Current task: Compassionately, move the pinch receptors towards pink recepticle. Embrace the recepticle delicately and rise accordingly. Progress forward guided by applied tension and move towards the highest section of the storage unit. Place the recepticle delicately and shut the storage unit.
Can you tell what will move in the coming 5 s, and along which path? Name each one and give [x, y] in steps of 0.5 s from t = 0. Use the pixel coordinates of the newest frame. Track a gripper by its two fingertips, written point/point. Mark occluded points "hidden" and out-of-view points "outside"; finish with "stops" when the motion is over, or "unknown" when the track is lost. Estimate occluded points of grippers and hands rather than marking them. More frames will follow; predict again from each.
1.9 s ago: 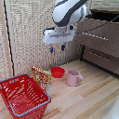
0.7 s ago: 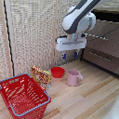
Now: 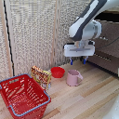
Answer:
pink mug: [74, 78] [74, 78] [72, 78] [69, 77] [69, 77] [69, 76] [70, 71] [71, 59] [73, 46] [73, 33] [74, 20]
gripper: [83, 62]/[73, 63] [84, 67]/[74, 67] [83, 71]/[73, 71] [83, 74]/[73, 75] [81, 75]/[74, 76] [76, 74]/[75, 74] [76, 70]/[76, 70] [78, 57]/[77, 57] [79, 46]/[78, 46] [79, 33]/[79, 33] [80, 20]/[79, 20]

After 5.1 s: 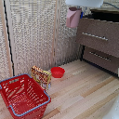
pink mug: [74, 17] [78, 7] [86, 2] [95, 4] [99, 9] [100, 14] hidden hidden hidden hidden hidden
gripper: [80, 17]/[79, 17] [85, 6]/[84, 6] [94, 1]/[94, 1] [105, 0]/[104, 0] [109, 7]/[108, 7] [107, 14]/[105, 14] [111, 7]/[100, 9] outside outside outside outside/[100, 3]

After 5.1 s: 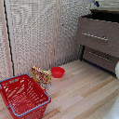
brown drawer with metal handle: [99, 35] [99, 35] [99, 35] [99, 35] [99, 35] [99, 35] [99, 35] [99, 35] [99, 35] [100, 34] [102, 32]
gripper: outside/[99, 4] [104, 4]/[92, 14] [99, 8]/[89, 20] [98, 9]/[90, 22] [91, 18]/[86, 30] [86, 24]/[82, 35] [90, 26]/[86, 37] [93, 29]/[89, 40] [93, 32]/[91, 40] [93, 34]/[93, 36] [97, 32]/[97, 34]

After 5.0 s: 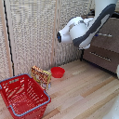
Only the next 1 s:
brown drawer with metal handle: [102, 32] [105, 30] [109, 29]
gripper: [97, 32]/[97, 34] [101, 29]/[101, 31] [107, 28]/[106, 30]

